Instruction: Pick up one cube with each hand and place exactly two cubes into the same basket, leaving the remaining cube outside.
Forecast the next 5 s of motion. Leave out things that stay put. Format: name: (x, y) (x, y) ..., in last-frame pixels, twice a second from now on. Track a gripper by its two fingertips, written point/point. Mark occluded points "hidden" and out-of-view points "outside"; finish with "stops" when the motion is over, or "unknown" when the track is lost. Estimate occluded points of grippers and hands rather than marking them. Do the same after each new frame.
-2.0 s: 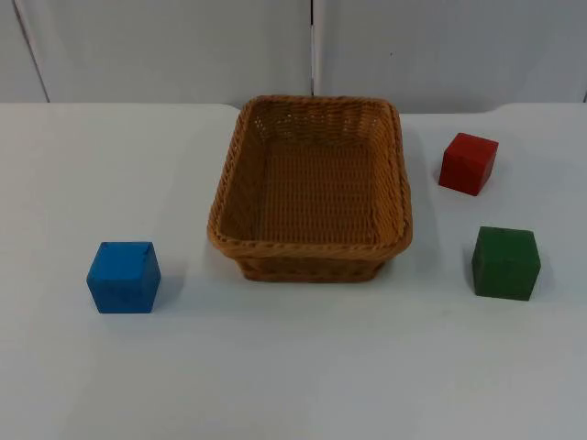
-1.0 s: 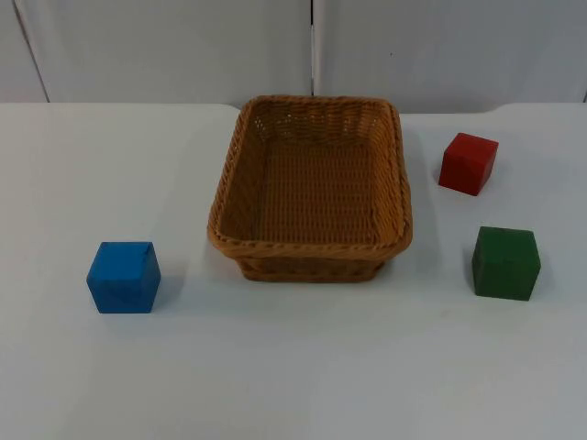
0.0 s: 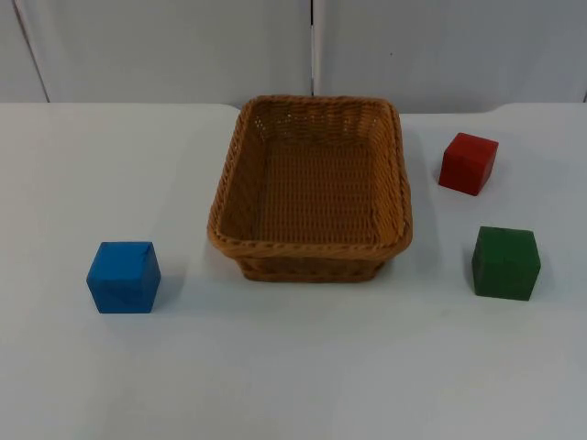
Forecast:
robot's left gripper: outside outside outside outside outside outside/(2, 101) outside/(68, 166) (24, 231)/(110, 210) (83, 240)/(162, 229) (89, 273)/(165, 266) (85, 286)/(160, 284)
robot's right gripper: outside outside outside outside outside outside (513, 24)/(561, 5) (478, 109)/(513, 88) (473, 146)/(502, 123) (460, 173)/(487, 150) (448, 187)/(474, 163)

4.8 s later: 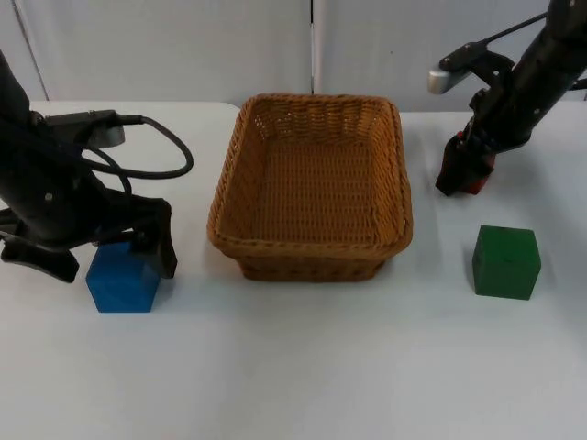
blue cube: (124, 277) (122, 277) (116, 270) (104, 184) (133, 155) (162, 127) (205, 118) (265, 168) (287, 194) (293, 210) (297, 216)
red cube: (469, 163) (468, 163) (472, 133) (489, 49) (455, 34) (422, 19) (390, 20) (368, 89) (353, 123) (338, 145) (326, 160)
robot's left gripper: (85, 275)/(161, 271) (96, 295)/(148, 293) (101, 292)/(142, 289) (89, 205)/(134, 200) (80, 180)/(126, 174) (99, 153)/(144, 146) (195, 138)/(239, 138) (259, 185)/(297, 191) (275, 201)/(311, 209) (276, 218)/(311, 227) (270, 215)/(322, 228)
robot's right gripper: (449, 186)/(474, 162) (451, 183)/(470, 165) (456, 147)/(473, 131) (471, 56)/(492, 40) (476, 6)/outside (416, 4)/outside (366, 26)/(394, 13) (338, 106)/(364, 95) (329, 135)/(355, 126) (318, 149)/(344, 140) (311, 151)/(350, 137)

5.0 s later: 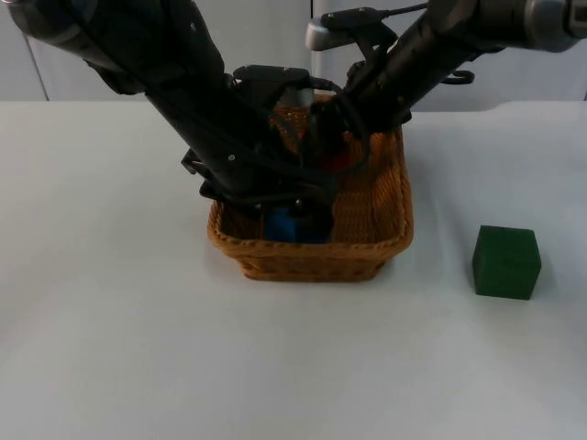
robot's left gripper: (270, 215)/(322, 228) (272, 168)/(327, 180) (265, 91)/(324, 103) (246, 28)/(311, 40) outside outside outside outside (10, 26)/(98, 57) outside outside
robot's right gripper: (311, 151)/(350, 137) (309, 82)/(350, 67) outside outside outside outside outside outside outside outside outside

